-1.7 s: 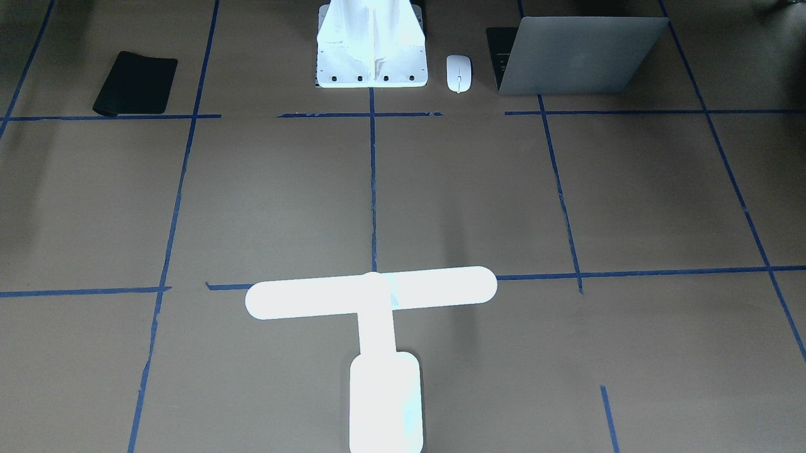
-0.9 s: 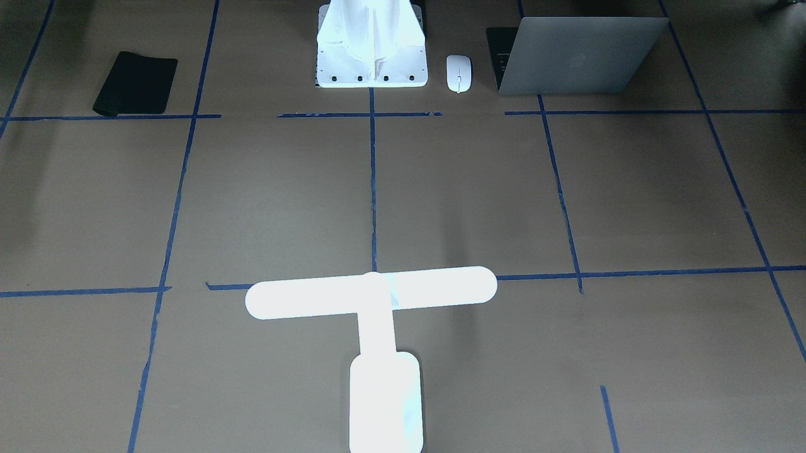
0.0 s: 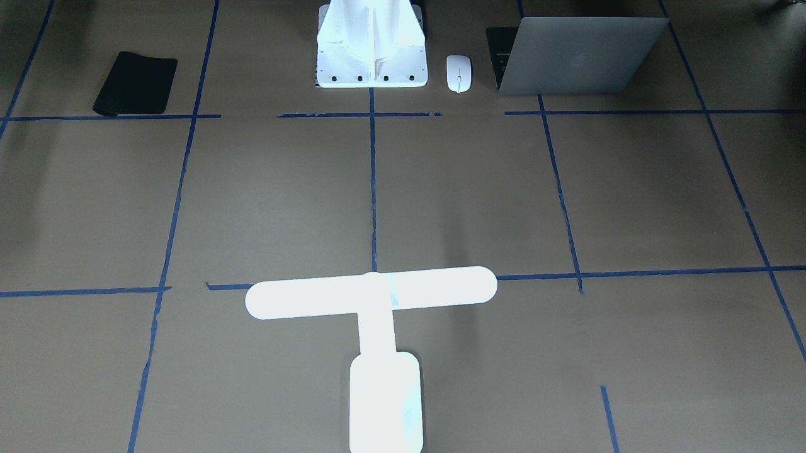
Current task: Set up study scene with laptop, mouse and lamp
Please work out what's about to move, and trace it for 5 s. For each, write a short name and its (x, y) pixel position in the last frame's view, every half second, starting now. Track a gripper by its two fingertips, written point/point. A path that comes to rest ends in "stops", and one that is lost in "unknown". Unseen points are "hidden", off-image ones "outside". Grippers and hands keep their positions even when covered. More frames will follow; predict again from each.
grey laptop: (573, 55) (573, 55) (573, 55) (573, 55) (573, 55) (573, 55) (573, 55) (576, 57) (580, 59) (584, 61) (588, 88)
robot's left gripper: outside outside (775, 62)/(745, 84) (696, 30)/(678, 60) (628, 25)/(618, 58) (602, 7)/(596, 41) outside/(588, 34) (596, 11)/(590, 46) (596, 25)/(593, 48) (602, 45)/(602, 47) (629, 61)/(629, 63)

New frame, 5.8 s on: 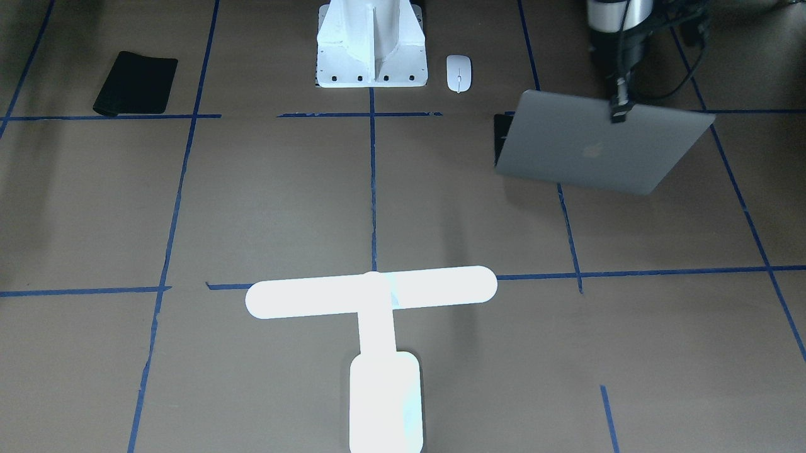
grey laptop: (594, 141) (466, 215) (418, 230) (398, 235) (395, 235) stops
robot's left gripper: (575, 156)/(576, 159) (483, 207)/(484, 209) (418, 235)/(418, 238) (399, 246)/(399, 249) (405, 230)/(406, 249) (453, 145)/(447, 185) (490, 82)/(466, 110) (505, 67)/(469, 86) (497, 54)/(458, 68) stops
robot's right gripper: outside outside outside outside outside outside outside (12, 97)/outside (89, 98)/(49, 94) (124, 84)/(85, 78) (122, 80)/(83, 74)

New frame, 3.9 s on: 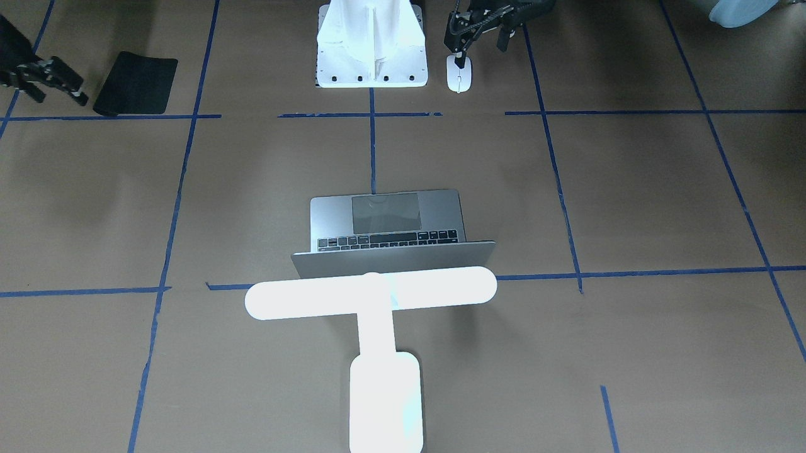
black mouse pad: (137, 84) (137, 84) (137, 84) (137, 84) (137, 84) (139, 86) (146, 93) (154, 100) (166, 114) (184, 135) (210, 163)
robot's left gripper: (498, 55)/(459, 70) (496, 53)/(456, 66) (498, 51)/(458, 64) (498, 50)/(458, 63) (498, 50)/(458, 63) (498, 50)/(458, 63) (502, 51)/(462, 65) (507, 51)/(466, 62) (506, 52)/(465, 56) (505, 51)/(466, 52) (494, 63)/(456, 63)
robot's right gripper: (78, 98)/(38, 95) (125, 87)/(86, 81) (122, 79)/(83, 74) (123, 82)/(85, 76) (116, 83)/(98, 80) (108, 82)/(106, 82) (111, 81)/(111, 81) (128, 92)/(127, 92) (133, 100)/(132, 100) (158, 125)/(158, 125) (193, 158)/(192, 158)

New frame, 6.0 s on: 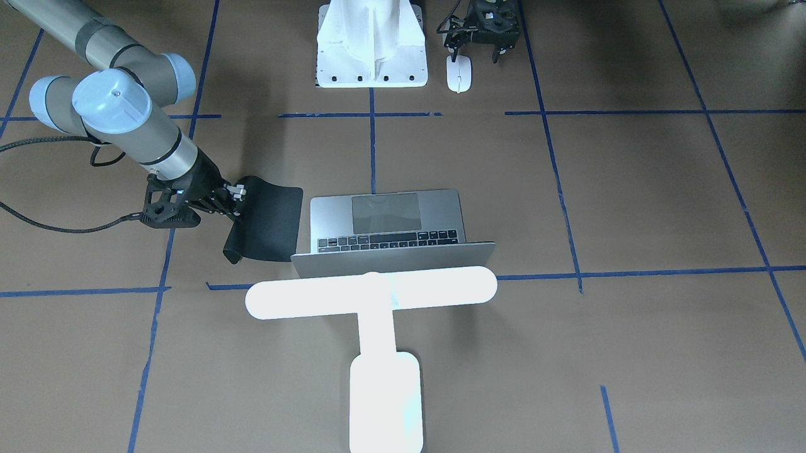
black mouse pad: (266, 220) (260, 228) (255, 236) stops
robot's left gripper: (489, 64)/(452, 63) (490, 65)/(452, 63) (488, 61)/(451, 60) (485, 57)/(449, 55) (481, 63)/(446, 61) (472, 65)/(437, 62) (473, 73)/(437, 71) (473, 78)/(438, 77) (465, 79)/(430, 78) (458, 80)/(434, 79) (459, 84)/(434, 83)
robot's right gripper: (237, 220)/(237, 220) (227, 229)/(225, 229) (219, 233)/(183, 230) (193, 224)/(144, 220) (164, 208)/(111, 206) (157, 205)/(103, 202) (153, 203)/(99, 201) (151, 201)/(97, 198) (147, 197)/(94, 194) (148, 196)/(94, 193) (138, 183)/(83, 182)

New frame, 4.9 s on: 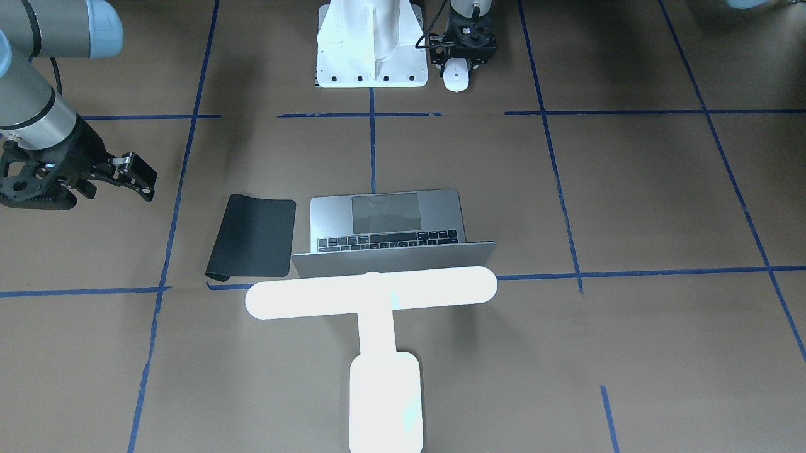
white computer mouse: (456, 73) (428, 94) (357, 131) (284, 172) (268, 200) (259, 221) (256, 235) stops
robot's left gripper: (462, 82)/(437, 82) (422, 112)/(395, 111) (349, 146)/(320, 143) (288, 187)/(257, 183) (274, 216)/(244, 213) (271, 234)/(240, 231) (276, 236)/(231, 231) (271, 237)/(222, 232) (298, 218)/(249, 213) (402, 198)/(355, 192) (547, 205)/(500, 197)
robot's right gripper: (141, 187)/(87, 185) (101, 158)/(46, 158) (34, 140)/outside outside outside outside outside outside outside outside outside

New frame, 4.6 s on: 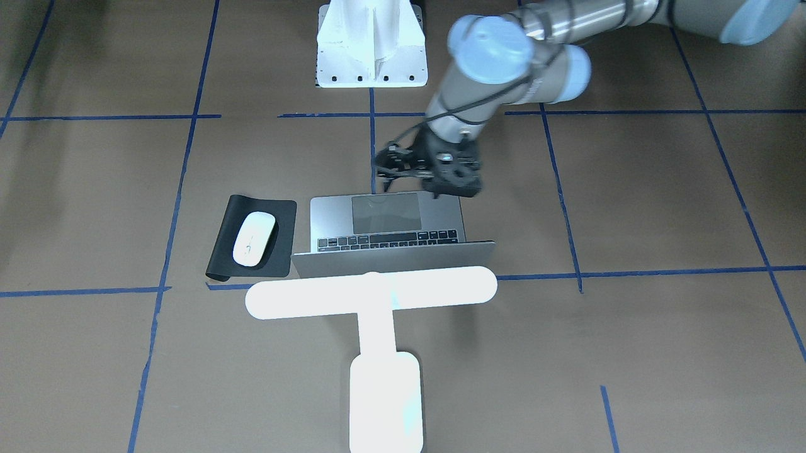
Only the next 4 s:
robot's left gripper: (429, 199)/(383, 192) (580, 207)/(531, 198) (762, 200)/(709, 192) outside outside outside stops

